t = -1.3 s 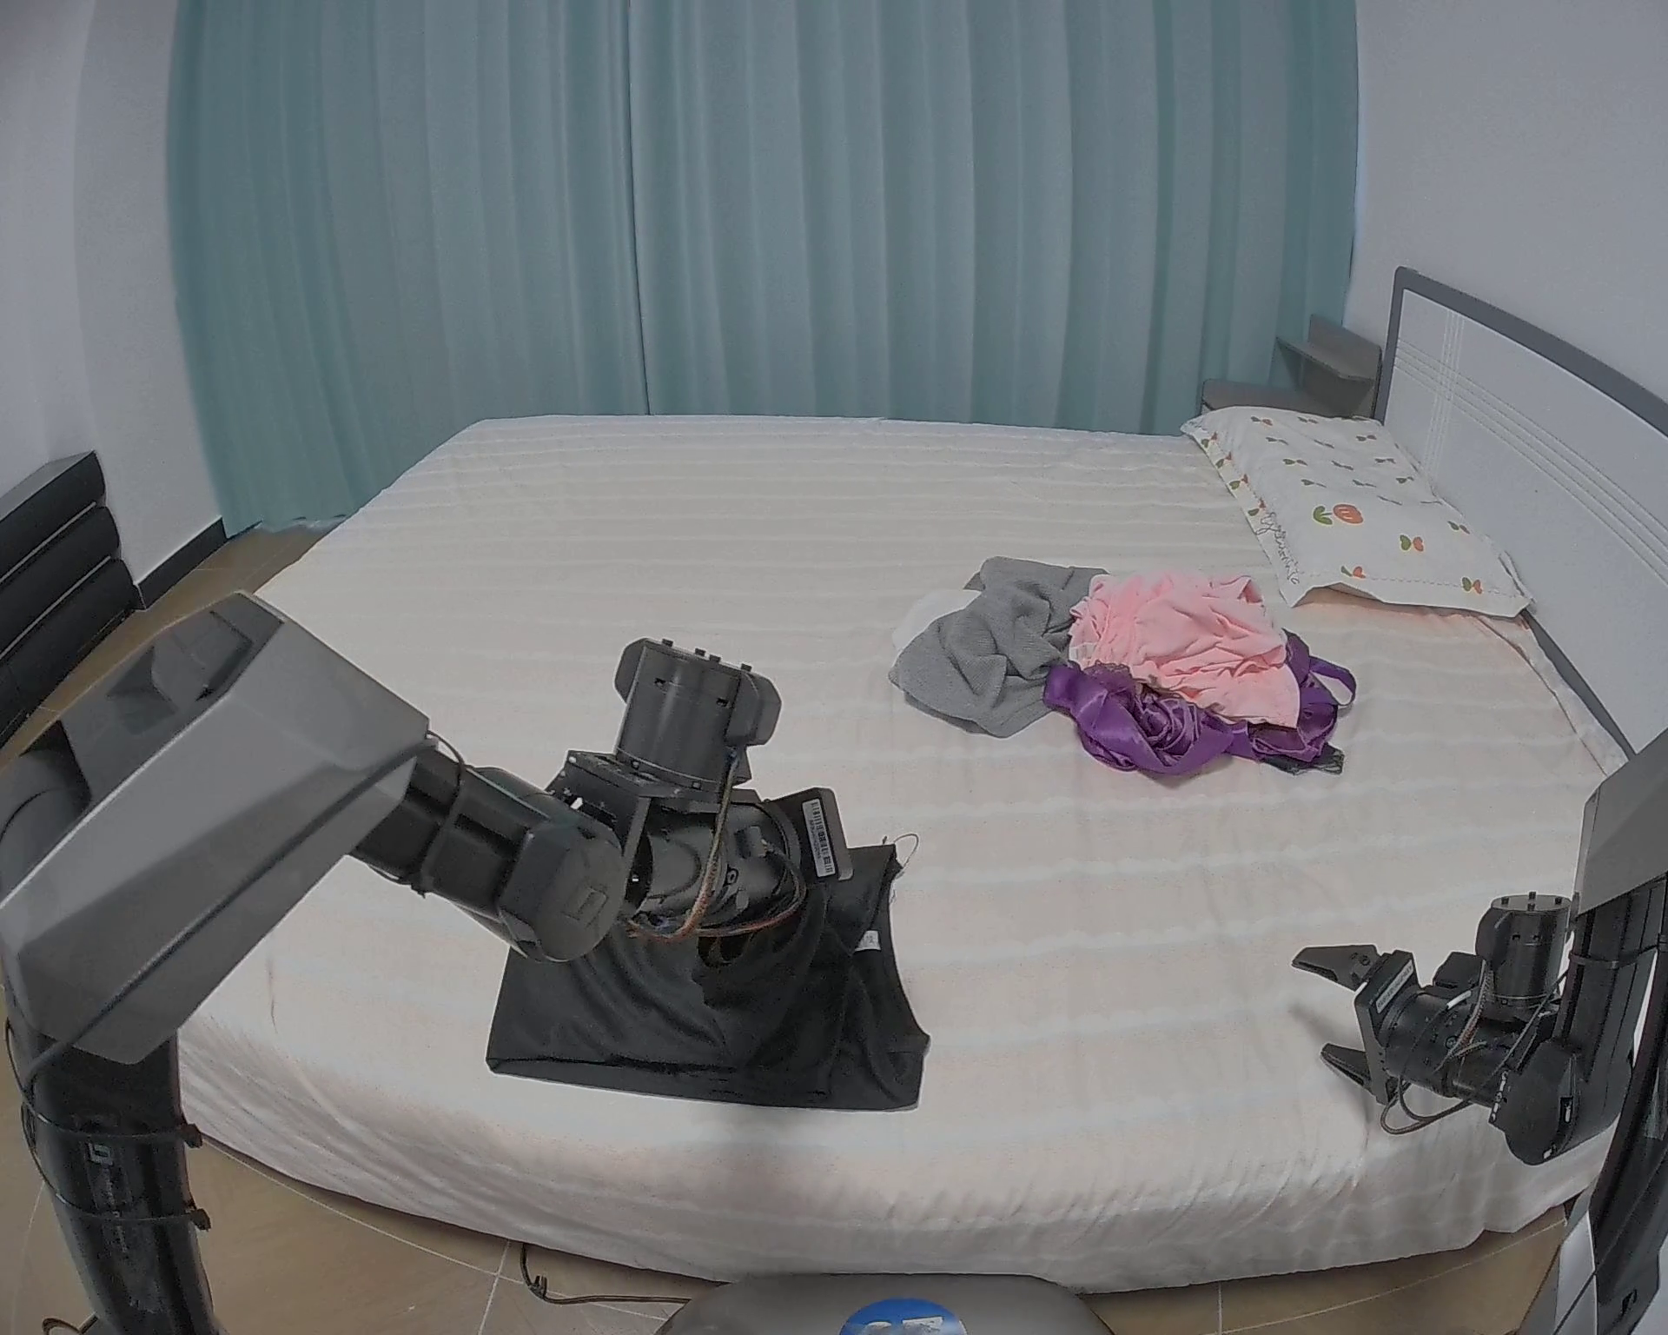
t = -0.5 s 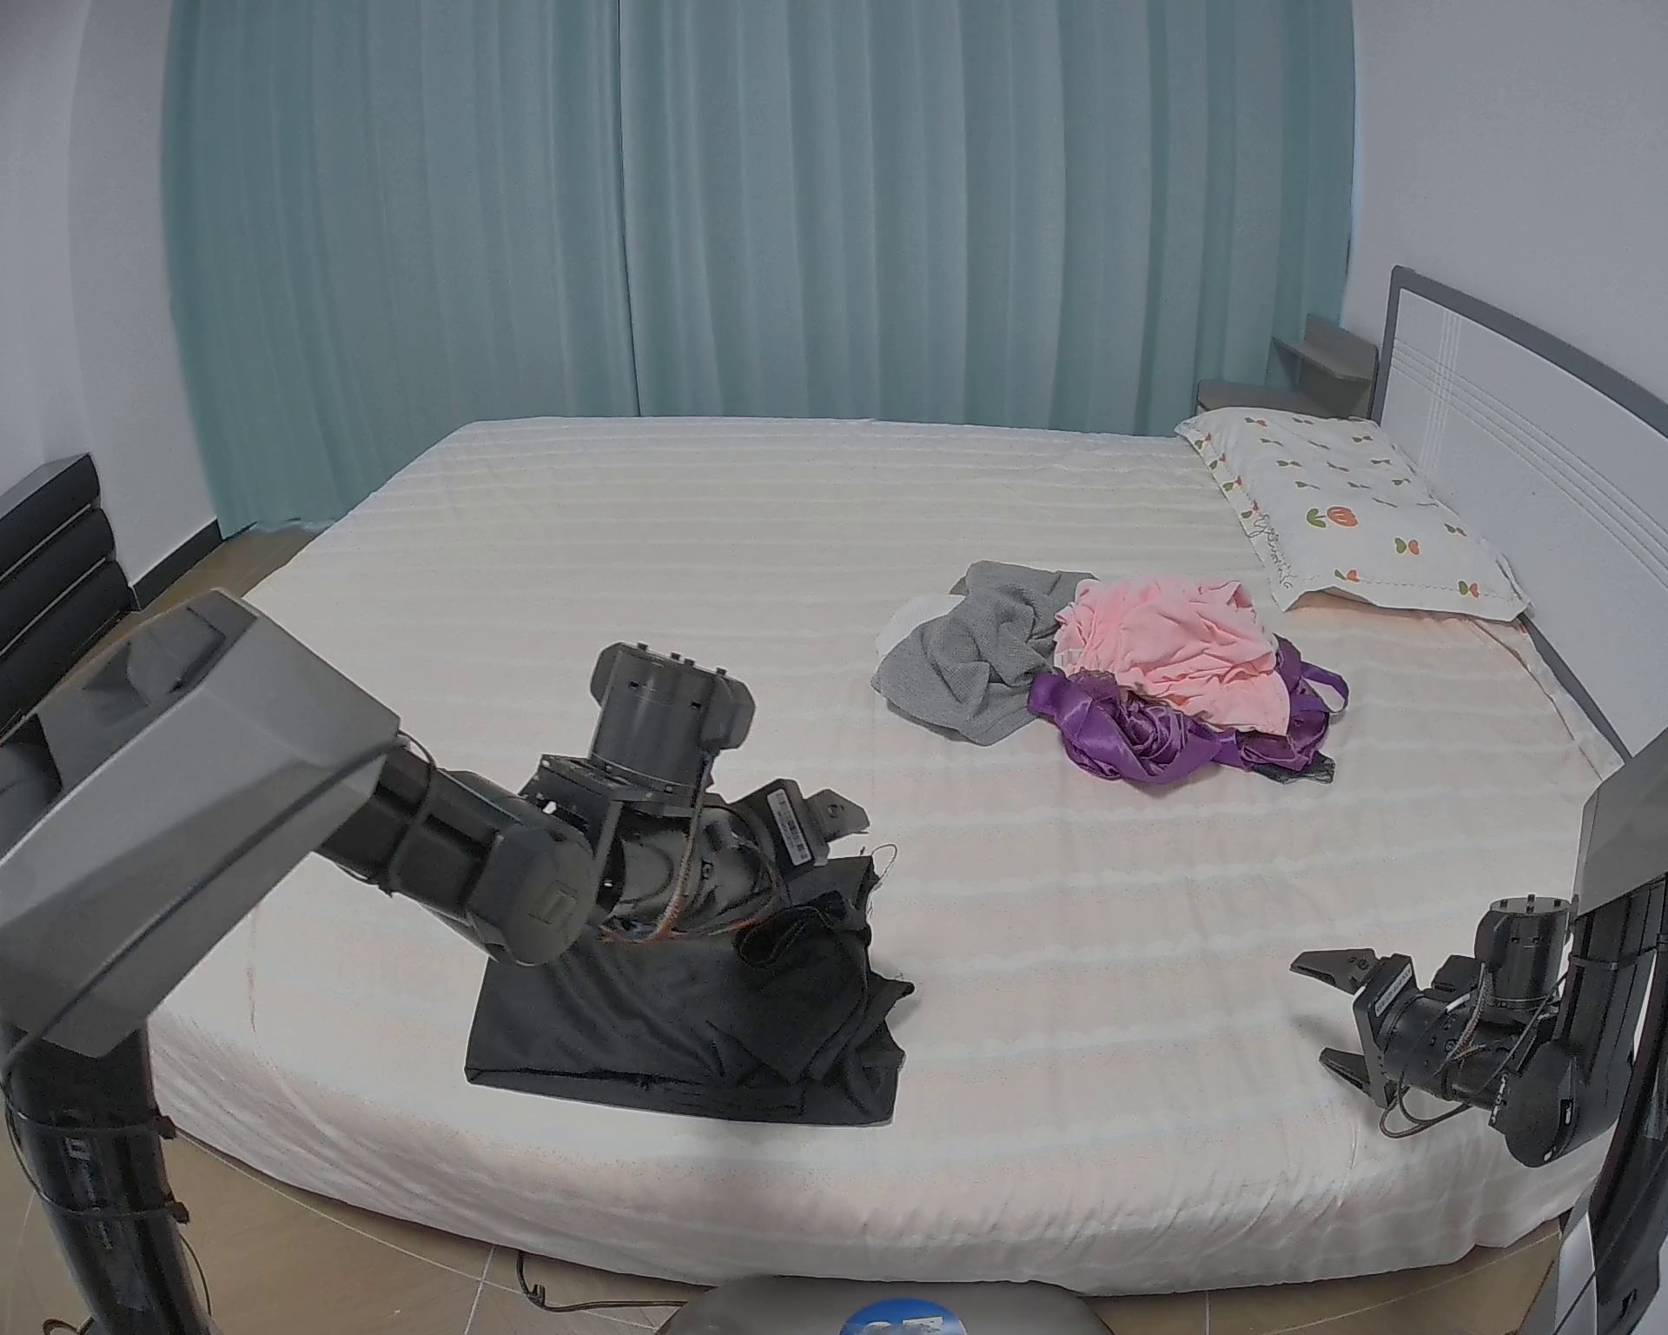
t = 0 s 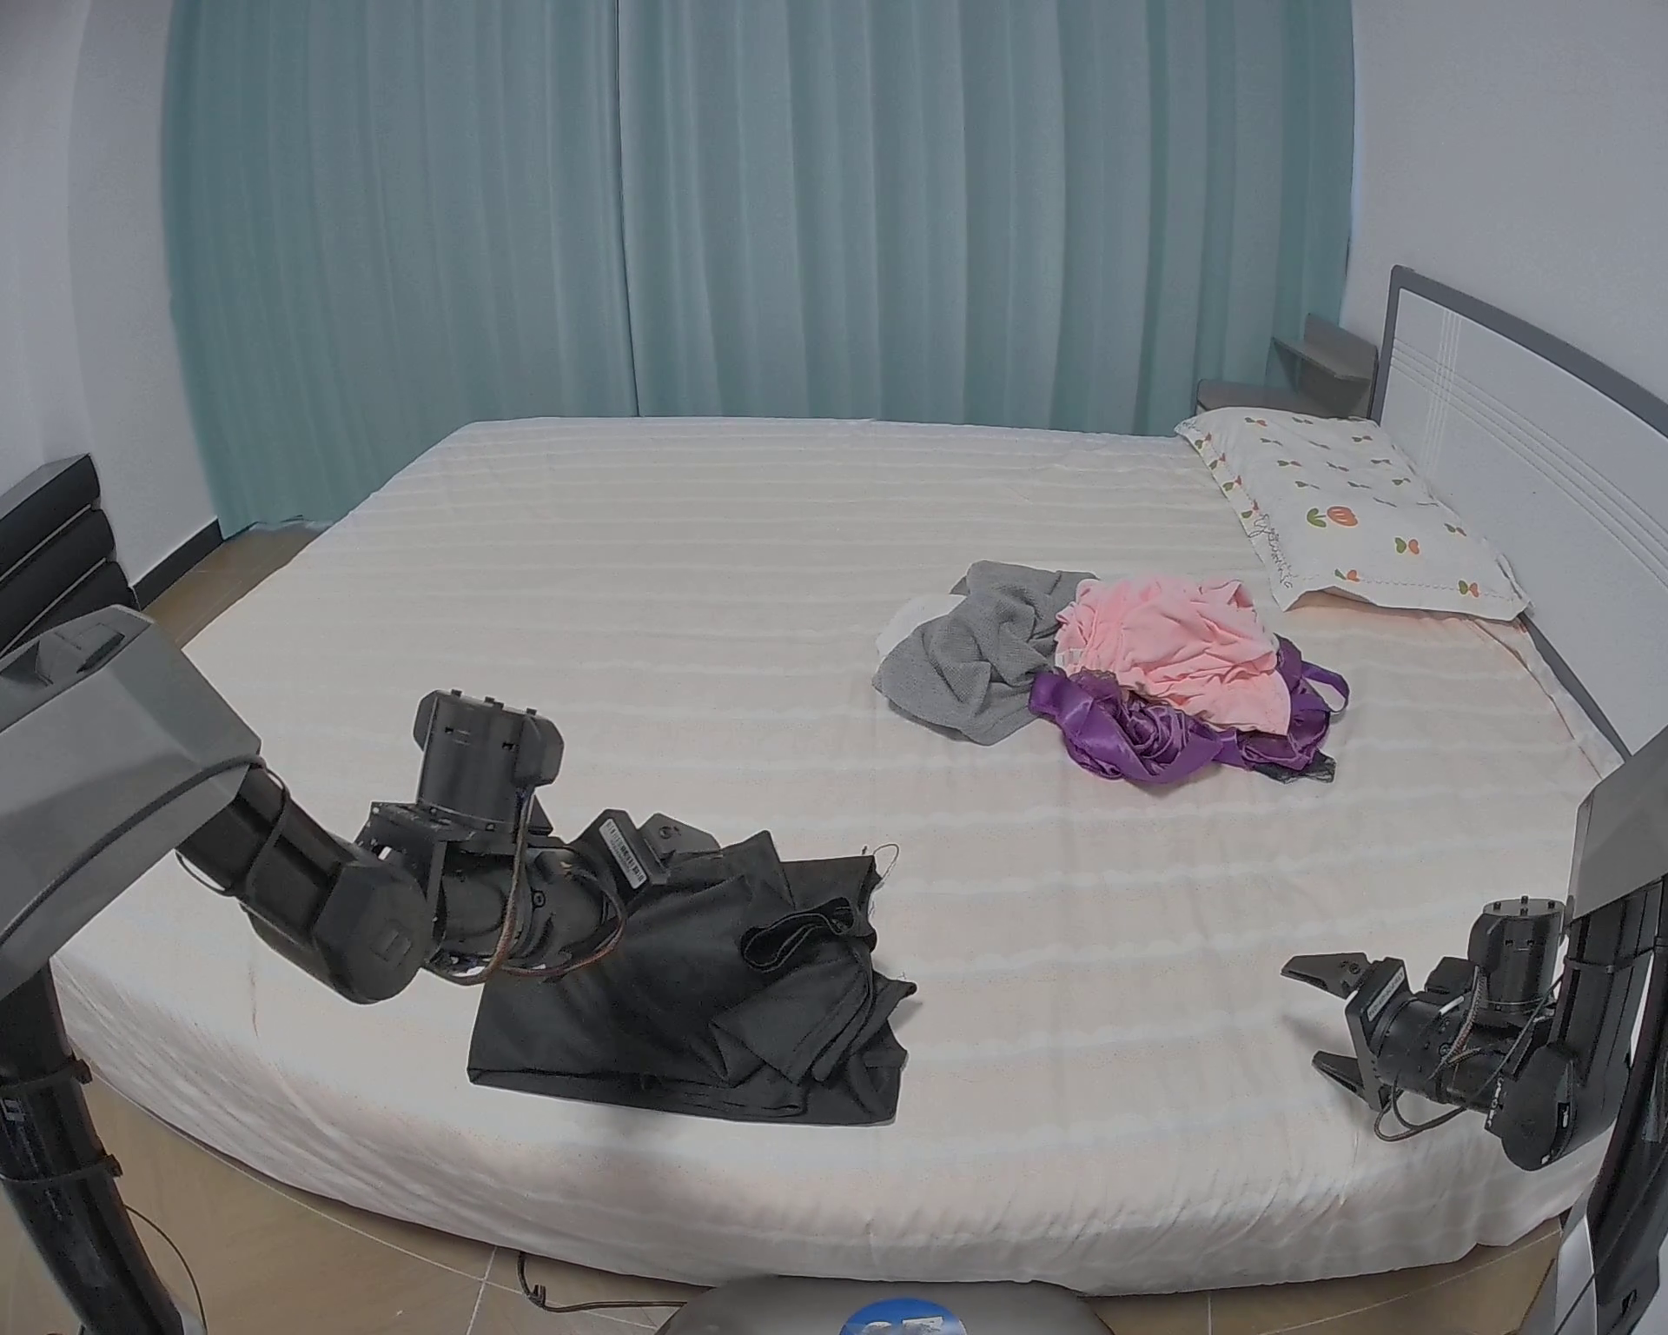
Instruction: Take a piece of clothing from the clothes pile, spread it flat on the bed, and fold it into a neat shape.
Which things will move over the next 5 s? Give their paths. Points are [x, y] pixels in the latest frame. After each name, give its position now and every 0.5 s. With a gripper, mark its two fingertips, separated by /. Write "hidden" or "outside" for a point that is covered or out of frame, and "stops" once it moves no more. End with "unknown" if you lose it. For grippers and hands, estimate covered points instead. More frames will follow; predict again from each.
black garment: [691, 993] [774, 995] [858, 997] [941, 999] [941, 999] [941, 999] [943, 999] [943, 999] [941, 998] [936, 996] [886, 1004]
robot's left gripper: [620, 930]/[712, 847] [559, 969]/[627, 874] [544, 1001]/[610, 906] [538, 1032]/[601, 938] [543, 1035]/[607, 942] [545, 1038]/[609, 946] [545, 1038]/[609, 946] [546, 1039]/[610, 948] [547, 1040]/[611, 948] [562, 1035]/[628, 944] [568, 1010]/[641, 921]
robot's right gripper: [1287, 970]/[1317, 1057] [1274, 978]/[1306, 1064] [1259, 993]/[1293, 1079] [1202, 982]/[1243, 1061] [1042, 950]/[1109, 1025] [947, 926]/[1028, 995] [1063, 809]/[1137, 873] [1087, 813]/[1155, 875] [1098, 827]/[1167, 889] [1118, 833]/[1177, 908] [1113, 850]/[1171, 926]

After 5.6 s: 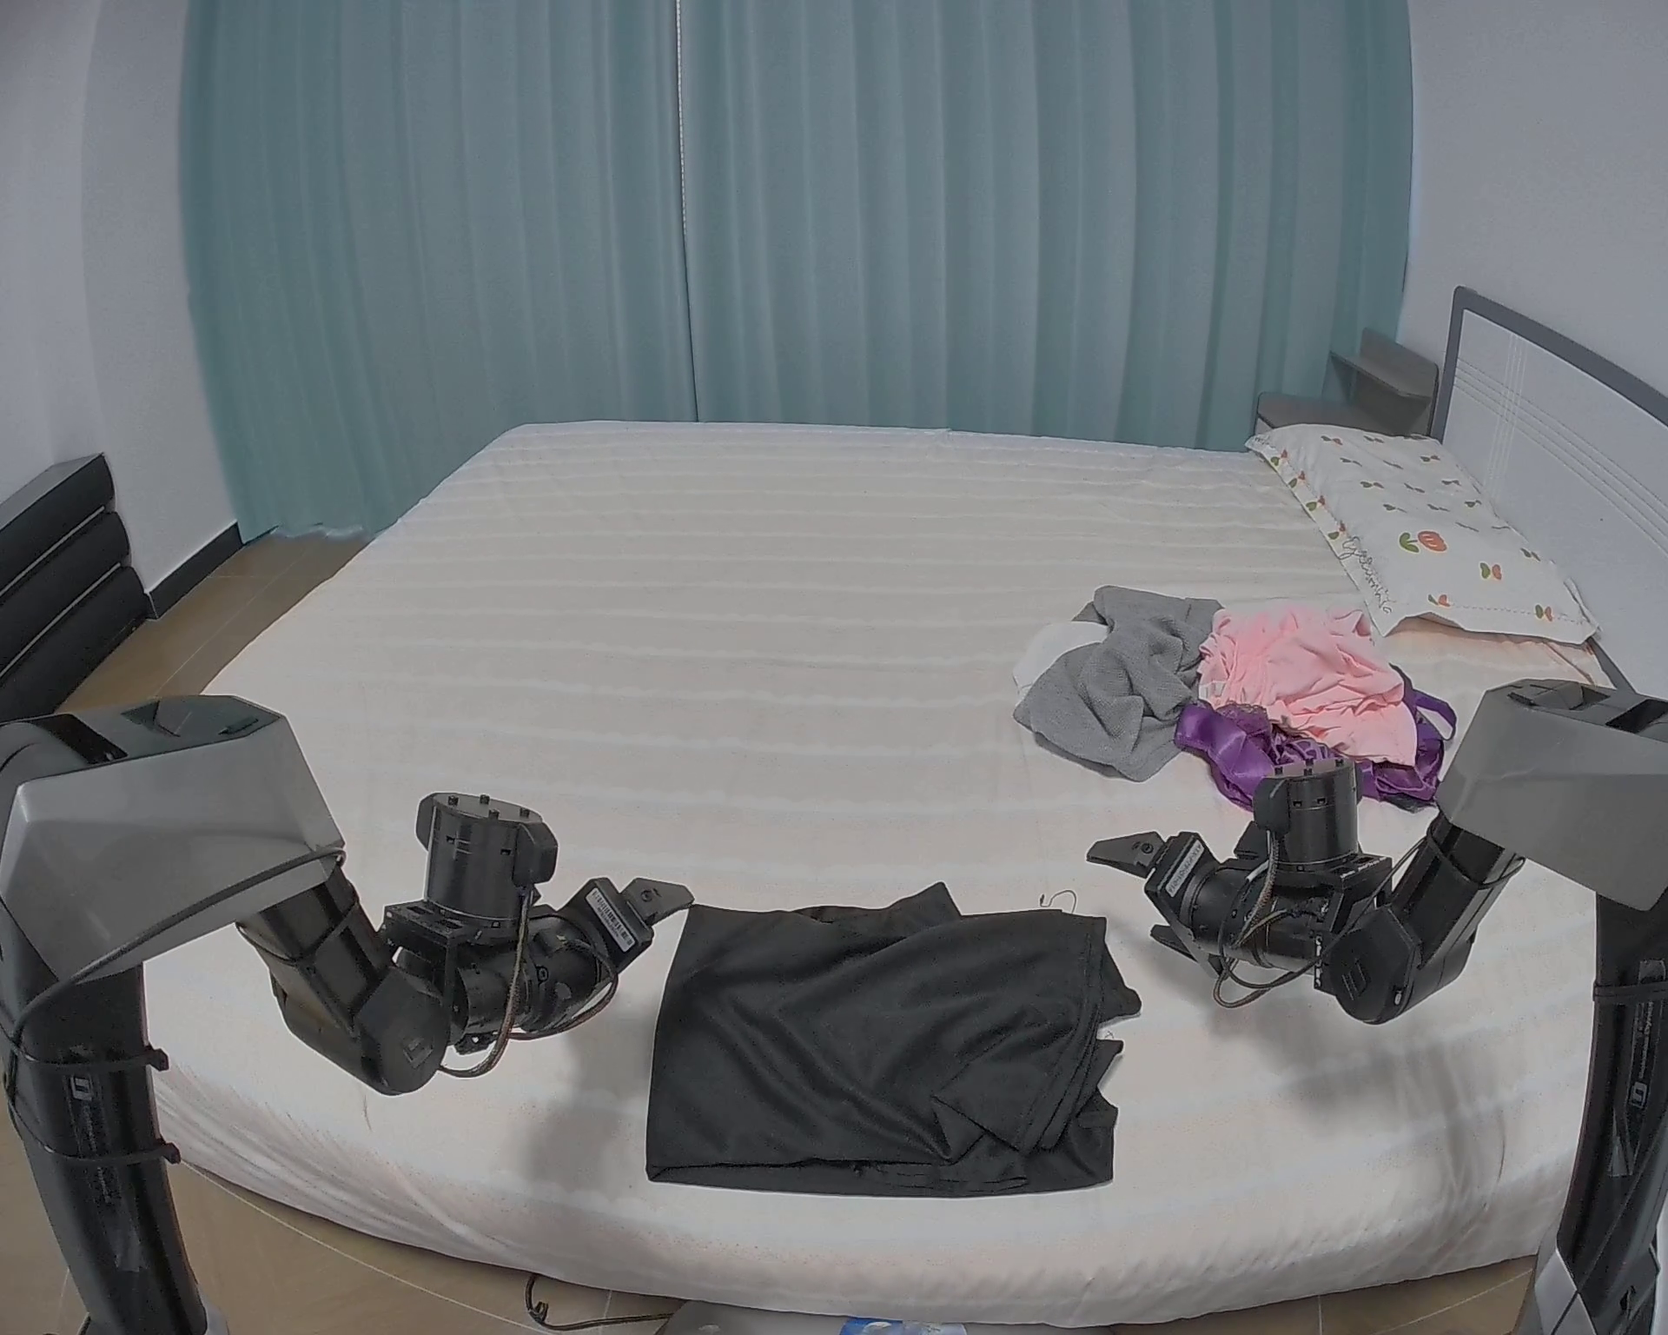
robot's left gripper: [601, 971]/[684, 895] [646, 935]/[731, 866] [685, 901]/[692, 896] [653, 904]/[657, 899] [672, 904]/[710, 866] [695, 918]/[741, 882] [672, 917]/[678, 912] [653, 921]/[658, 916] stops
robot's right gripper: [1097, 855]/[1158, 930] [1090, 864]/[1152, 938] [1073, 874]/[1136, 943] [1052, 885]/[1101, 931] [1082, 894]/[1085, 897] [1075, 893]/[1079, 897] [1078, 881]/[1081, 885] [1065, 889]/[1083, 907] [1030, 878]/[1095, 940] [1055, 922]/[1062, 927] [1072, 880]/[1076, 883]

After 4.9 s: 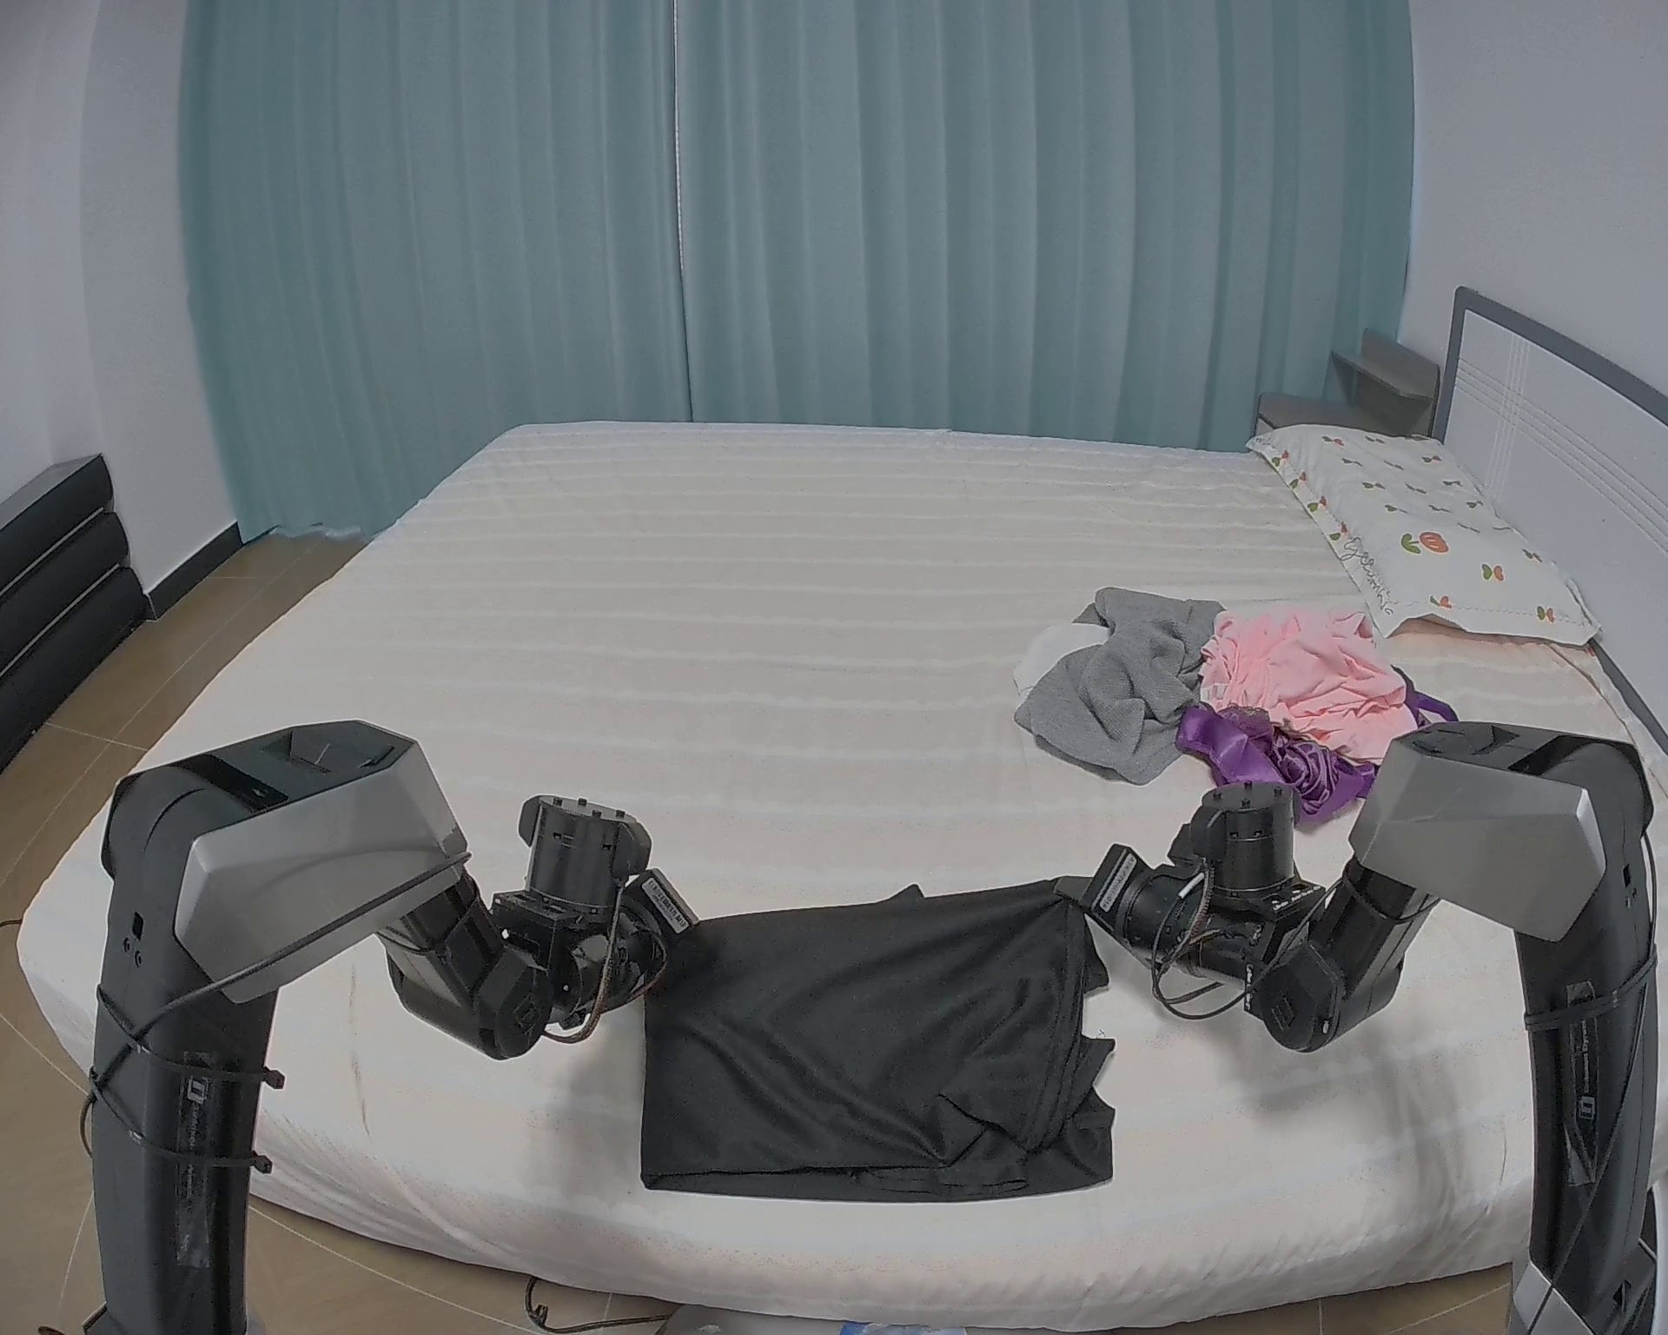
black garment: [876, 1048] [876, 1048] [876, 1048] [876, 1022] [876, 996] stops
robot's left gripper: [653, 919]/[658, 914] [653, 920]/[659, 915] [611, 954]/[694, 886] [578, 1009]/[663, 934] [575, 1030]/[658, 951] stops
robot's right gripper: [1067, 885]/[1071, 889] [1072, 883]/[1076, 886] [1051, 853]/[1115, 913] [1074, 939]/[1144, 996] [1047, 1013]/[1124, 1053] [1001, 1013]/[1081, 1045] [990, 1015]/[1070, 1049] [983, 1020]/[1065, 1052] [980, 1037]/[1060, 1067] [1038, 1052]/[1042, 1053] [1096, 1030]/[1101, 1032]

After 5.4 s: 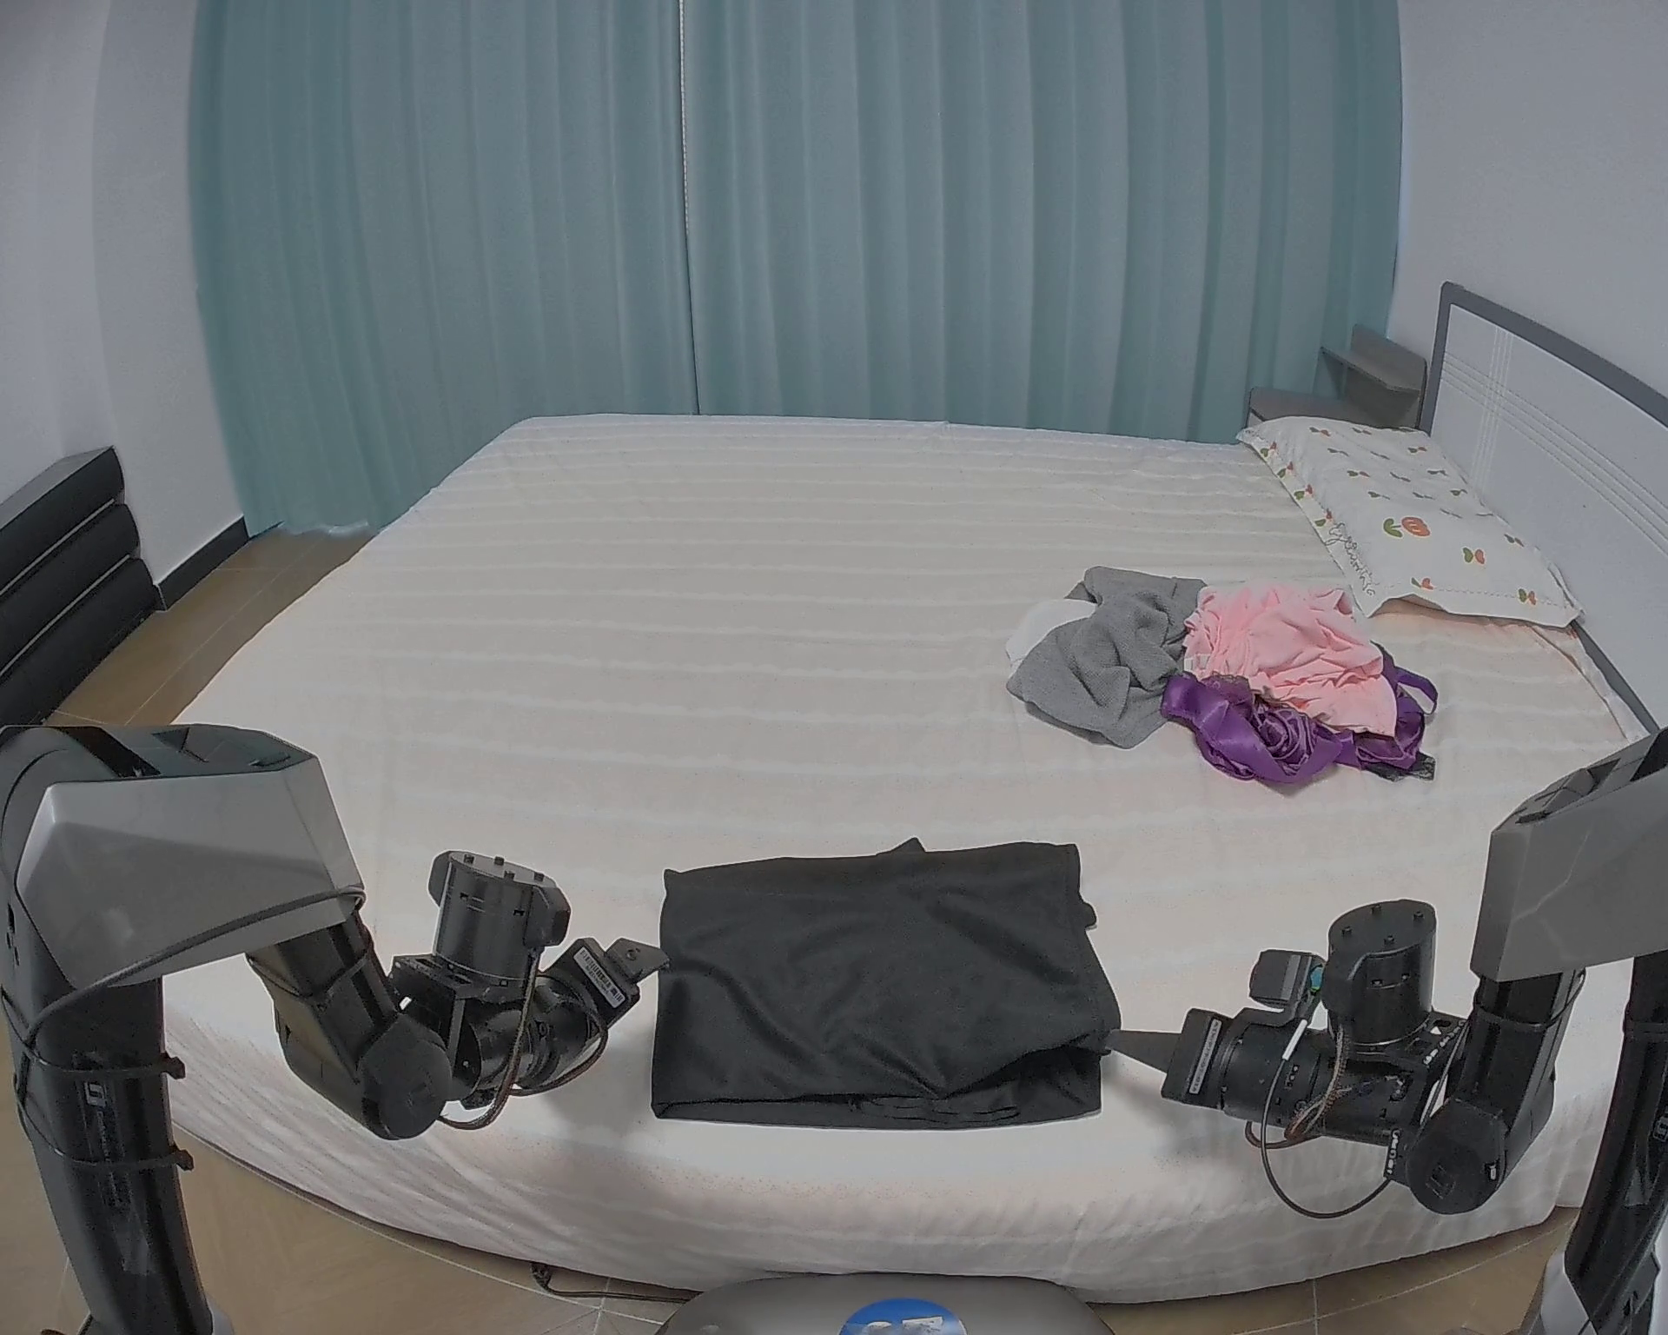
black garment: [881, 988] [881, 991] [881, 996] [883, 1030] [884, 1051] stops
robot's left gripper: [576, 1034]/[658, 957] [575, 1034]/[656, 956] [572, 1025]/[652, 946] [580, 1010]/[660, 930] [611, 938]/[696, 865] [629, 922]/[709, 853] [633, 938]/[713, 868] [645, 937]/[726, 867] [644, 940]/[726, 870] [646, 939]/[730, 874] [697, 909]/[704, 904]
robot's right gripper: [1115, 1037]/[1119, 1038] [1131, 1063]/[1154, 1066] [1102, 1030]/[1181, 1047] [1084, 943]/[1150, 988] [1038, 872]/[1109, 925] [1018, 864]/[1089, 915] [1076, 860]/[1080, 863] [1069, 871]/[1084, 882] [1036, 892]/[1079, 920] [1075, 883]/[1080, 886] [1074, 885]/[1079, 889]

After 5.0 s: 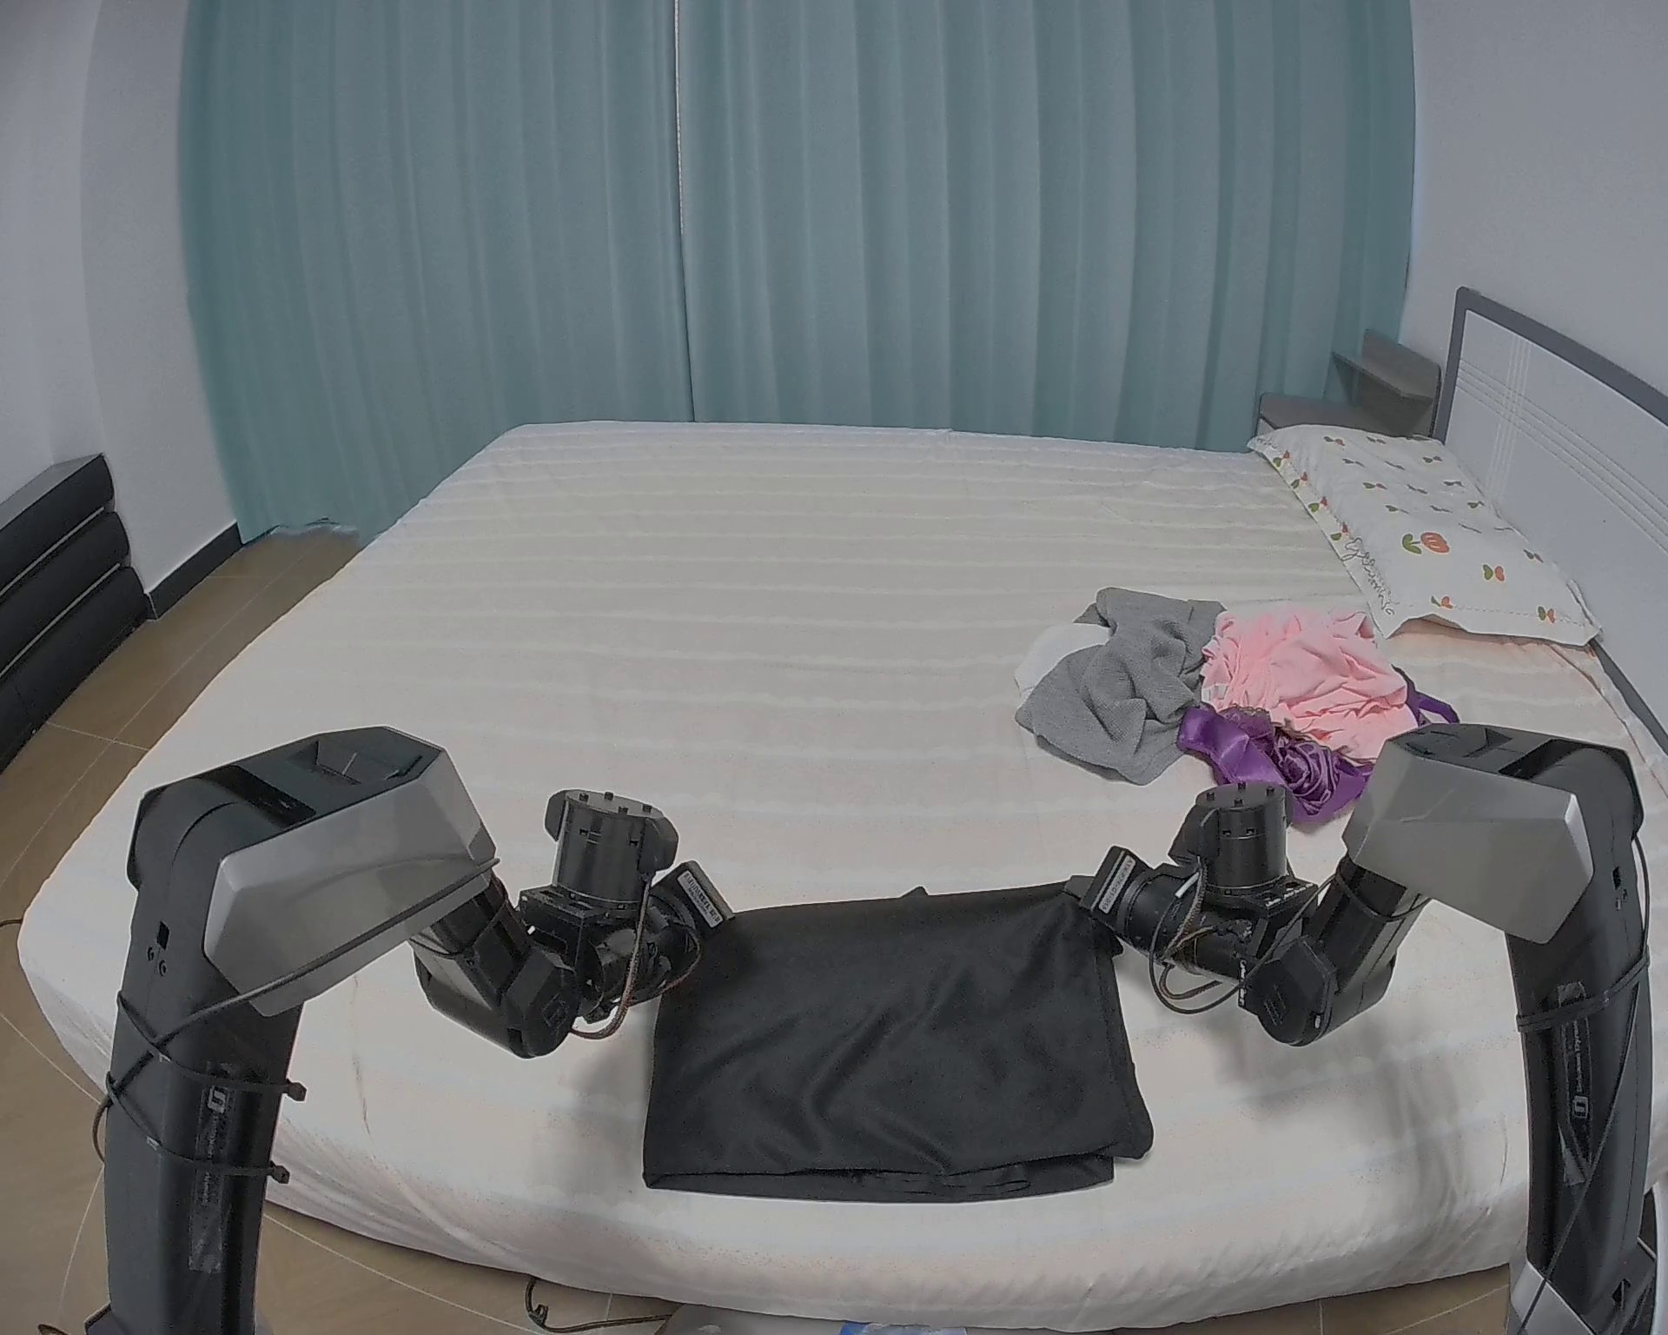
black garment: [891, 1046] [884, 1040] [884, 1040] [884, 1040] [884, 1040] [885, 1042] [888, 1045] [889, 1046] [889, 1035] [891, 1004] [852, 1000]
robot's left gripper: [697, 909]/[704, 904] [670, 889]/[676, 884] [658, 906]/[690, 879] [616, 933]/[691, 860] [571, 988]/[640, 906] [562, 987]/[631, 903] [562, 987]/[631, 903] [568, 999]/[638, 916] [583, 1005]/[654, 921] [586, 998]/[656, 914] [588, 982]/[658, 897]
robot's right gripper: [1074, 885]/[1079, 889] [1069, 883]/[1073, 886] [1063, 879]/[1079, 891] [1069, 915]/[1139, 966] [1094, 1092]/[1167, 1120] [1126, 1133]/[1129, 1134] [1135, 1144]/[1140, 1145] [1138, 1063]/[1207, 1098] [1183, 981]/[1237, 1037] stops

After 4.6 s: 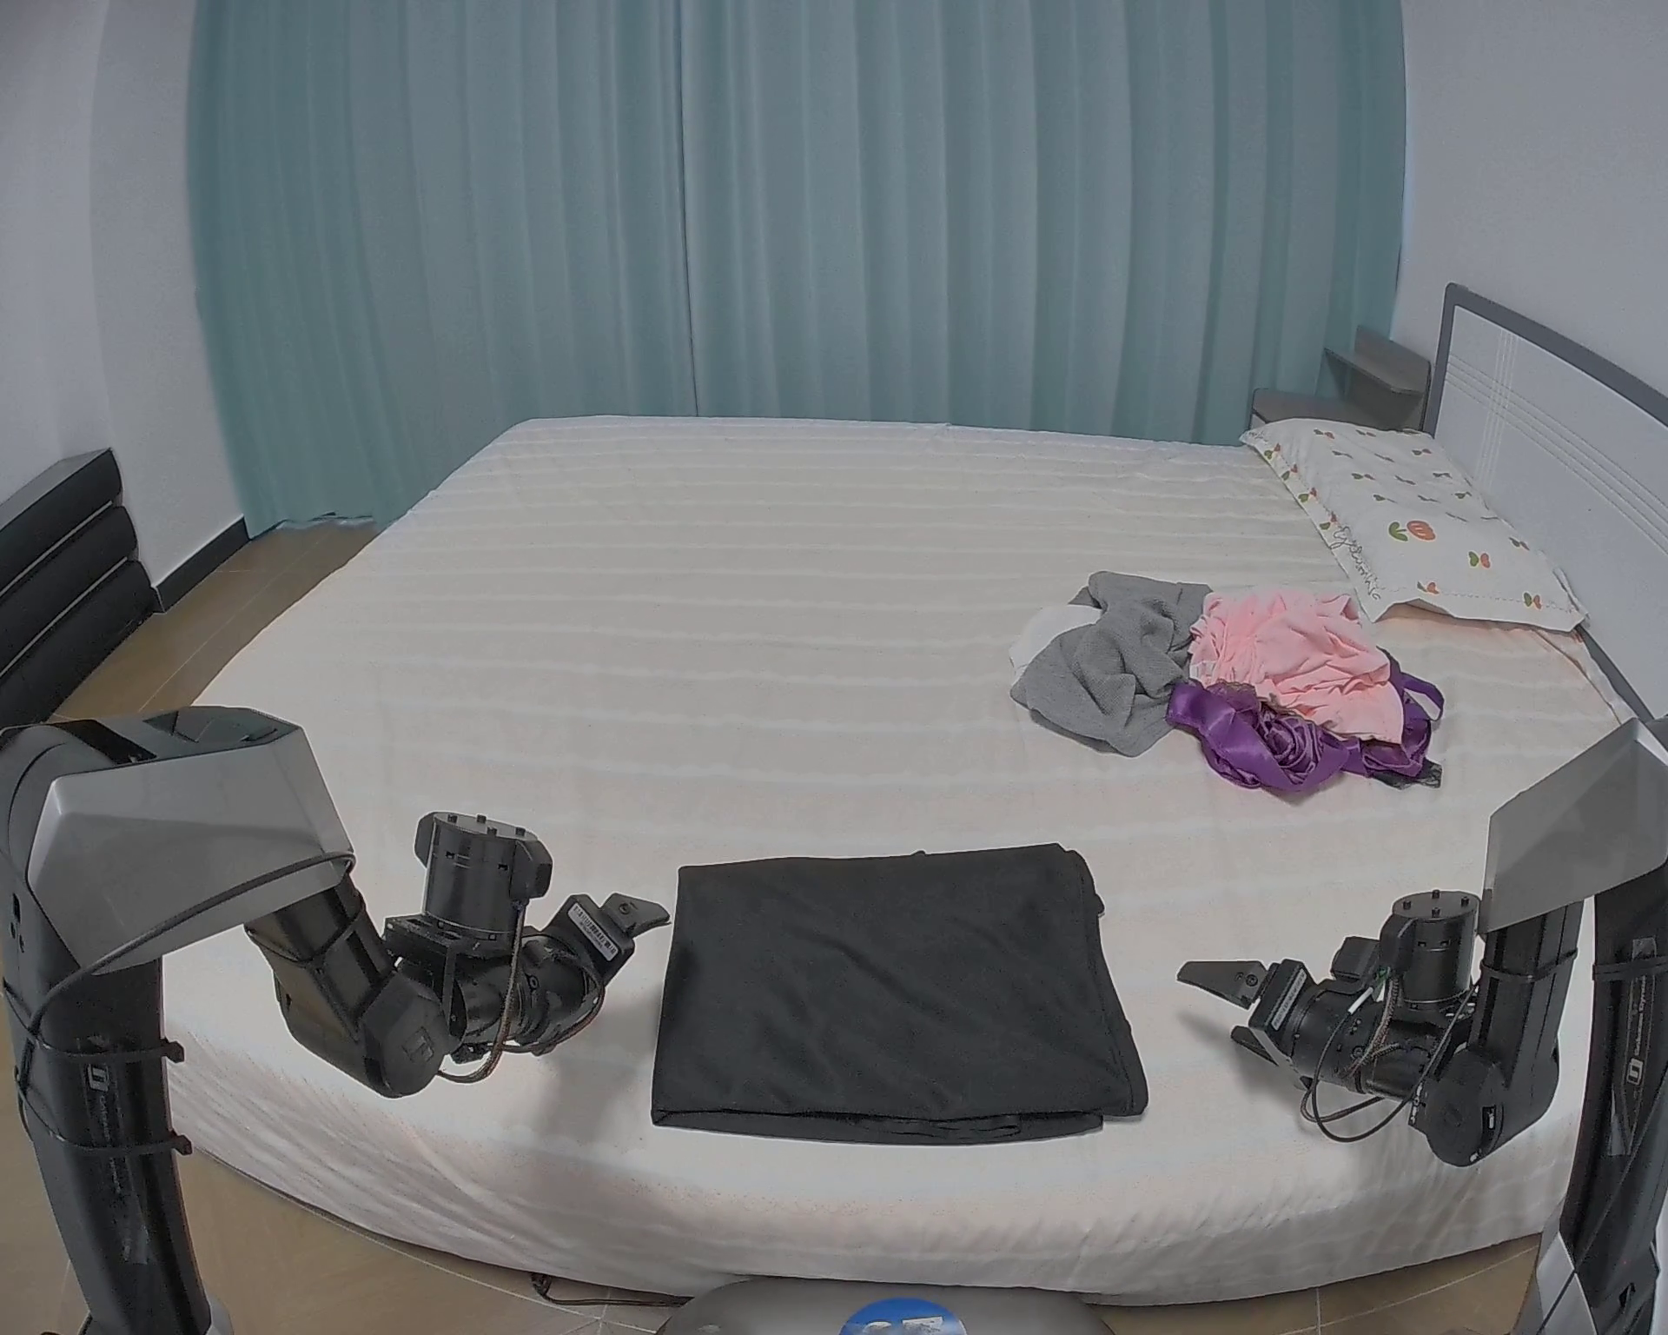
black garment: [891, 996] [842, 1001] [834, 1012] [834, 1012] [834, 1012] [834, 1012] [834, 1012] [838, 1004] [836, 998] [830, 992] [821, 995]
robot's left gripper: [587, 996]/[657, 912] [588, 977]/[658, 892] [588, 975]/[669, 904] [601, 991]/[689, 933] [641, 965]/[647, 960] [640, 965]/[645, 961] [640, 956]/[646, 951] [631, 943]/[636, 939] [620, 934]/[625, 930] [620, 920]/[625, 915] [616, 919]/[621, 914]

